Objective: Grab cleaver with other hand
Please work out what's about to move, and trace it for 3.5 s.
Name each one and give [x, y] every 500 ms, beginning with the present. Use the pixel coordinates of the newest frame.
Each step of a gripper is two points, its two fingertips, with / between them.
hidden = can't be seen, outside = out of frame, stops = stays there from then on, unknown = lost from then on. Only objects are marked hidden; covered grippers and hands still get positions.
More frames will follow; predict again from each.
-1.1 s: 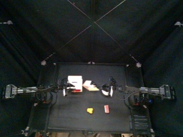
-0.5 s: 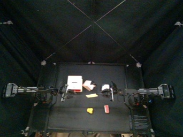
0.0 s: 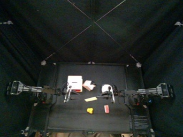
cleaver with tan blade and black handle: [92, 99] [93, 97] [94, 95] stops
robot's left gripper: [79, 95]/[77, 101] [83, 96]/[81, 102] [85, 93]/[84, 100] [89, 93]/[88, 100] [89, 93]/[88, 99] [89, 93]/[88, 98] [89, 94]/[89, 96] [89, 95]/[89, 95]
robot's right gripper: [101, 97]/[101, 95] [101, 97]/[101, 96] [103, 95]/[102, 93] [103, 93]/[103, 91] [105, 93]/[104, 91] [105, 93]/[104, 91] [105, 93]/[104, 91] [104, 95]/[103, 91]

